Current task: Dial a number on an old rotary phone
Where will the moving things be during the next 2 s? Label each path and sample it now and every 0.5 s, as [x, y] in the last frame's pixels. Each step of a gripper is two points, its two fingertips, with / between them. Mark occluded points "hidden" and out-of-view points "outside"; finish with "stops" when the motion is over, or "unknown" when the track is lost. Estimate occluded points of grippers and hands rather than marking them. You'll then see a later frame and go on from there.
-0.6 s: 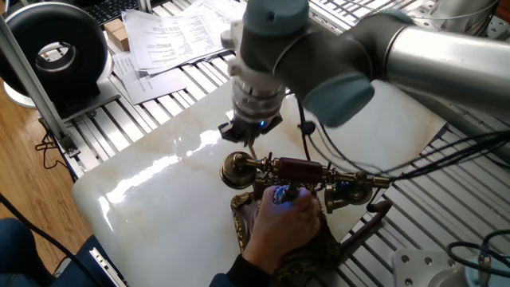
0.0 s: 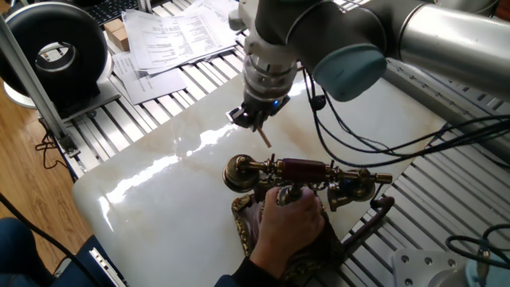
small wooden stick: [264, 137] [252, 151] [241, 163] [233, 166] [233, 166]
gripper: [253, 128]/[254, 128] [240, 136]/[269, 116] [260, 133]/[260, 133] [275, 131]/[276, 131] [290, 141]/[291, 140]

